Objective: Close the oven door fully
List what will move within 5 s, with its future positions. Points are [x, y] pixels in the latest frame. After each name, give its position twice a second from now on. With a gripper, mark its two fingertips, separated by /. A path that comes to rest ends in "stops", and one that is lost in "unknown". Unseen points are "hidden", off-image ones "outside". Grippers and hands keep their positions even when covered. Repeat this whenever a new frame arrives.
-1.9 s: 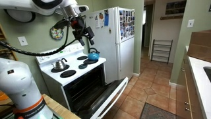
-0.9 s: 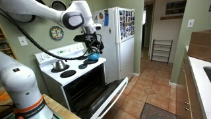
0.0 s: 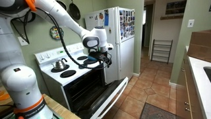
gripper: [108, 67]/[101, 64] [109, 67]/[101, 64] [108, 66]/[101, 63] [111, 70]/[103, 67] [114, 76]/[107, 73] [119, 82]/[112, 78] [121, 84]/[114, 80] [121, 85]/[115, 81] [118, 88]/[116, 87] [118, 91]/[118, 91] [119, 94]/[118, 93]

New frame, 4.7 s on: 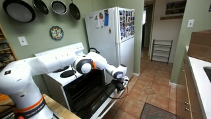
gripper: [118, 93]/[118, 92] [119, 94]/[118, 94] [118, 94]/[117, 94] [115, 94]/[115, 94] [114, 94]/[114, 93] [111, 92]/[111, 92] [110, 90]/[110, 90] [115, 91]/[115, 91] stops

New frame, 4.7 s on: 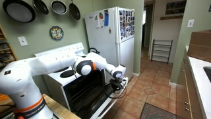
gripper: [115, 92]/[114, 92] [115, 93]/[114, 93] [115, 94]/[115, 94] [117, 94]/[117, 94] [116, 97]/[116, 97] [116, 97]/[116, 97] [115, 96]/[115, 96] [114, 95]/[114, 95] [114, 93]/[113, 93] [112, 92]/[112, 92] [111, 90]/[110, 89]

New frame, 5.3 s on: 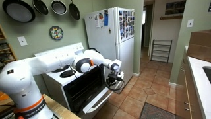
white oven door with window: [99, 95] [98, 94] [97, 92] [95, 91] [95, 91] stops
gripper: [109, 88]/[109, 88] [106, 84]/[106, 84] [104, 82]/[104, 82] [101, 79]/[101, 79] [102, 76]/[102, 76] [106, 78]/[105, 78] [106, 81]/[106, 81] [104, 83]/[104, 82] stops

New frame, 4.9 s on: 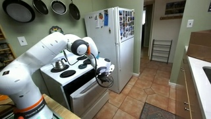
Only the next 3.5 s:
white oven door with window: [94, 90] [93, 90] [91, 88] stops
gripper: [103, 83]/[102, 83] [101, 82]/[101, 82] [95, 78]/[95, 78] [94, 77]/[94, 77] [99, 76]/[99, 76] [101, 76]/[97, 76] [100, 70]/[93, 69] [96, 64]/[89, 65]

